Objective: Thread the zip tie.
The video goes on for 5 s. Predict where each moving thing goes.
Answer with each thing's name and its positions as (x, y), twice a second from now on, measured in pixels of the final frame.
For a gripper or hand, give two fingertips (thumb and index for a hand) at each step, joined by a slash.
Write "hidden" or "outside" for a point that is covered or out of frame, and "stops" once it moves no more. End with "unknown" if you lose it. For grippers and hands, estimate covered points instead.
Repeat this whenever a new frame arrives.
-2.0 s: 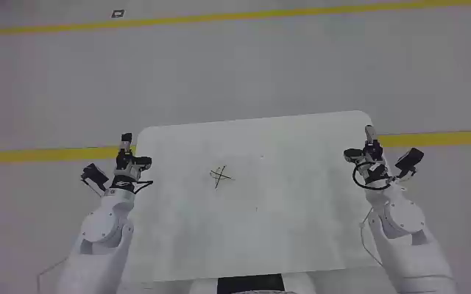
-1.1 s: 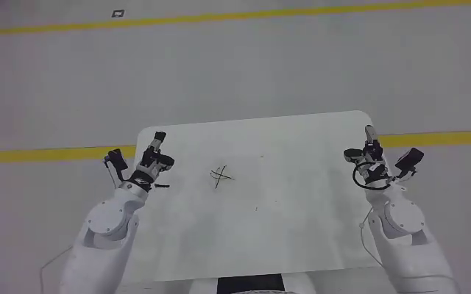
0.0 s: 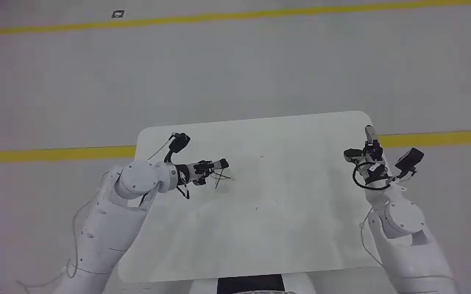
left gripper: (227, 163)/(211, 171) (229, 174)/(215, 175) (230, 176)/(215, 175) (231, 178)/(216, 174) (230, 179)/(216, 174) (229, 179)/(216, 174) (231, 178)/(217, 174) (230, 177)/(218, 175) stops

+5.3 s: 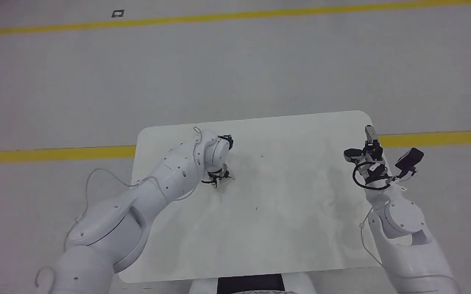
human hand on the right: outside outside outside outside outside outside outside outside (155, 30)/(162, 34) (38, 45)/(45, 47) outside

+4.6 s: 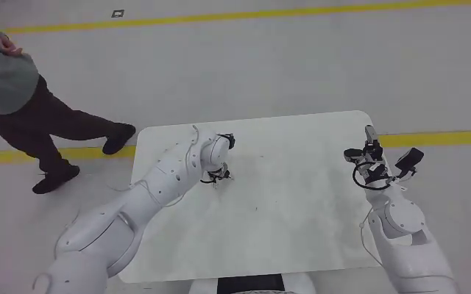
black zip tie: (219, 175) (220, 173) (220, 171) (214, 173) (207, 181) (202, 191) (202, 194) (203, 197) (204, 202) (207, 210) (210, 218)
left gripper: (222, 176)/(219, 175) (221, 173)/(218, 174) (219, 171)/(217, 173) (213, 174)/(211, 176) (206, 182)/(203, 184) (201, 192)/(199, 193) (202, 195)/(200, 197) (202, 199)/(200, 201) (203, 203)/(202, 205) (206, 211)/(205, 213) (209, 219)/(208, 221)
right gripper: (369, 126)/(345, 154) (369, 126)/(345, 154) (369, 126)/(345, 154) (369, 126)/(345, 154) (369, 126)/(345, 154) (364, 127)/(342, 154) (340, 128)/(323, 154) (316, 129)/(305, 153) (293, 132)/(287, 156) (273, 147)/(268, 169) (252, 161)/(250, 182)

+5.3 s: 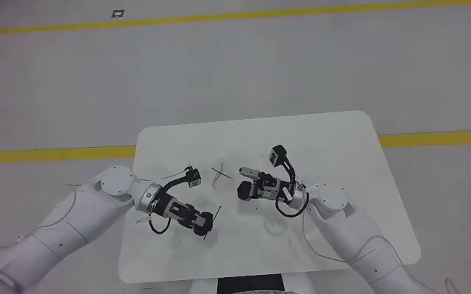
black zip tie: (212, 223) (214, 223) (217, 223) (219, 223) (219, 223) (219, 223) (219, 223) (219, 223) (219, 223) (219, 223) (223, 215)
right gripper: (240, 170)/(238, 190) (236, 176)/(234, 197) (232, 183)/(230, 203) (228, 190)/(226, 208) (223, 198)/(224, 211) (221, 205)/(221, 215) (220, 207)/(221, 215) (221, 207)/(222, 212) (222, 208)/(222, 212) (222, 209)/(222, 212) (229, 203)/(229, 205)

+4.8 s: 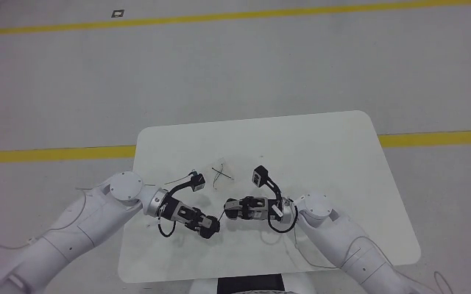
black zip tie: (219, 220) (228, 208) (231, 196) (230, 188) (226, 183) (224, 184) (223, 186) (224, 188) (224, 189) (224, 190) (218, 189)
left gripper: (219, 226)/(213, 231) (217, 215)/(208, 223) (220, 203)/(213, 215) (225, 196)/(217, 208) (228, 184)/(222, 199) (226, 179)/(222, 195) (226, 178)/(224, 194) (230, 182)/(227, 193) (230, 187)/(229, 191) (230, 188)/(229, 191) (223, 189)/(223, 191)
right gripper: (225, 207)/(225, 209) (234, 197)/(234, 199) (237, 187)/(237, 191) (237, 181)/(236, 184) (234, 178)/(234, 182) (232, 179)/(232, 183) (232, 180)/(231, 184) (233, 182)/(233, 186) (234, 183)/(233, 186) (233, 183)/(232, 188) (240, 177)/(237, 191)

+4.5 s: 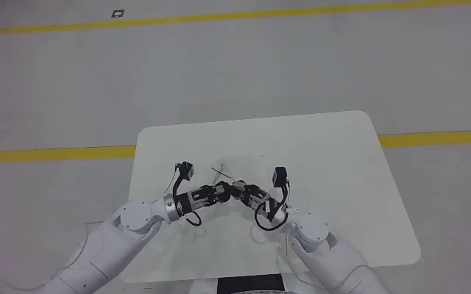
black zip tie: (224, 190) (218, 189) (212, 189) (203, 193) (207, 199) (209, 202) stops
left gripper: (230, 188)/(229, 191) (223, 189)/(223, 191) (217, 189)/(217, 192) (208, 193)/(208, 196) (211, 199)/(211, 202) (213, 202)/(213, 205) (213, 202)/(213, 205) (213, 202)/(213, 205) (214, 201)/(214, 206) (215, 200)/(214, 207) (216, 198)/(215, 209)
right gripper: (233, 183)/(232, 188) (240, 177)/(237, 191) (246, 171)/(241, 195) (244, 185)/(238, 206) (236, 194)/(233, 212) (233, 193)/(229, 209) (229, 197)/(226, 207) (225, 200)/(224, 206) stops

